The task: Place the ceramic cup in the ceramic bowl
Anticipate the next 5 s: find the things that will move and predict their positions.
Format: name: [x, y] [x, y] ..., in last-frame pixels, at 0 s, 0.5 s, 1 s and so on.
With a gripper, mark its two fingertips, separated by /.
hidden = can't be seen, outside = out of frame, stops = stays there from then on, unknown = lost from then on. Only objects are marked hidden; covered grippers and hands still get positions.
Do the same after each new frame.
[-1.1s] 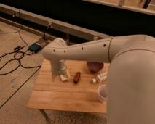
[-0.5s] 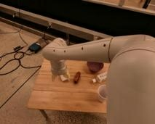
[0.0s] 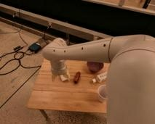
robot's right gripper: [54, 81]/[69, 80] [54, 81]/[69, 80] [54, 81]/[69, 80] [54, 81]/[69, 80] [61, 80]/[76, 80] [77, 82]/[91, 87] [87, 85]/[101, 93] [91, 86]/[105, 93] [92, 86]/[105, 93] [91, 88]/[103, 94] [96, 91]/[98, 92]

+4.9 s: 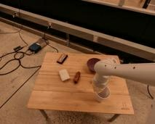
translucent white cup: [102, 93] [103, 93] [108, 86] [111, 74] hidden hidden hidden hidden hidden hidden [94, 64]
robot's right gripper: [94, 91]/[99, 93] [98, 90]/[99, 90] [102, 82]/[104, 83] [105, 72]/[107, 72] [99, 63]/[100, 63] [93, 61]/[94, 61] [89, 65]/[93, 63] [86, 67]/[98, 63] [85, 68]/[98, 63] [85, 66]/[99, 61] [85, 64]/[100, 60]

